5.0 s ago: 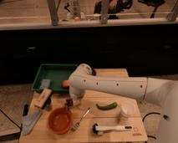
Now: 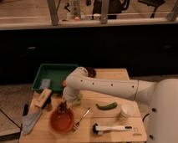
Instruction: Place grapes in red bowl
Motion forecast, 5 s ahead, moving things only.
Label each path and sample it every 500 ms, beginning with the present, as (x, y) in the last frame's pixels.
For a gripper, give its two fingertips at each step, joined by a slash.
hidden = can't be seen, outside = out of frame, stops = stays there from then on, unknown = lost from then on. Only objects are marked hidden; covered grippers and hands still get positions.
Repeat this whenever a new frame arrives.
robot's right gripper: (67, 109)/(64, 104) (68, 110)/(63, 104) (69, 111)/(64, 103) (68, 110)/(64, 104) (68, 110)/(63, 104) (68, 110)/(63, 104) (68, 110)/(64, 104) (69, 111)/(64, 104) (69, 112)/(63, 103) (69, 111)/(64, 104) (68, 111)/(64, 105)

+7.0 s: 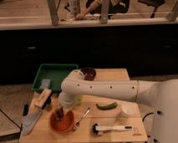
bunch of dark grapes: (59, 114) (58, 117) (59, 119) (60, 122) (61, 124) stops
robot's right gripper: (62, 113)/(61, 112) (64, 119)/(57, 112) (68, 124)/(53, 109) (68, 124)/(52, 109) (68, 123)/(52, 109) (69, 122)/(54, 108) stops

